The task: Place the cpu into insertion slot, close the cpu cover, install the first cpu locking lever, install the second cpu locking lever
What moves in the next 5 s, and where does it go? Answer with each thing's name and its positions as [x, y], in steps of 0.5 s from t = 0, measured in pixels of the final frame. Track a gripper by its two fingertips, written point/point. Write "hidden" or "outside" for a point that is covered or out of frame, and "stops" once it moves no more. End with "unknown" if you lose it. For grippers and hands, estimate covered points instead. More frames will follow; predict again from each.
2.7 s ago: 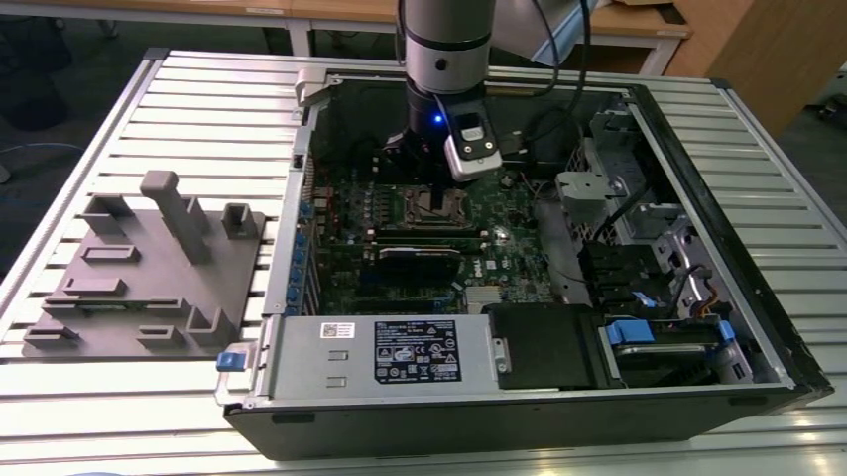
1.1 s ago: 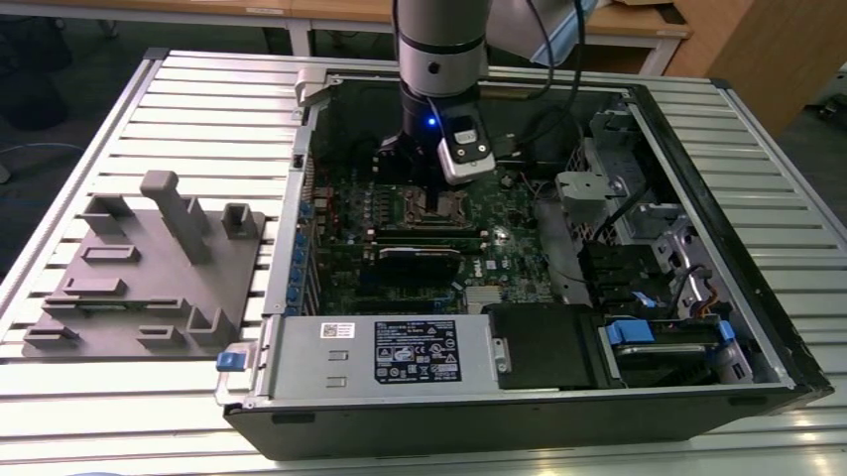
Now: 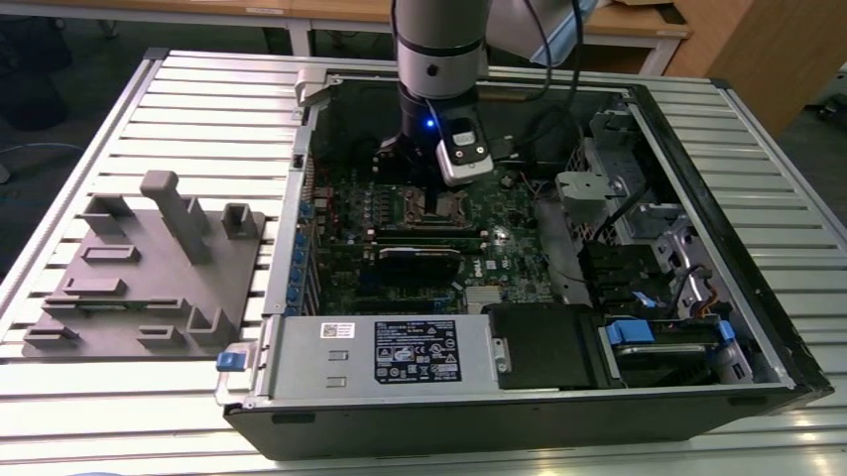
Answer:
gripper: [431, 210]/[431, 210] [429, 211]/[429, 211] [428, 211]/[427, 211] [427, 212]/[427, 212] [427, 212]/[427, 212] [424, 213]/[424, 213] [421, 214]/[420, 214] stops

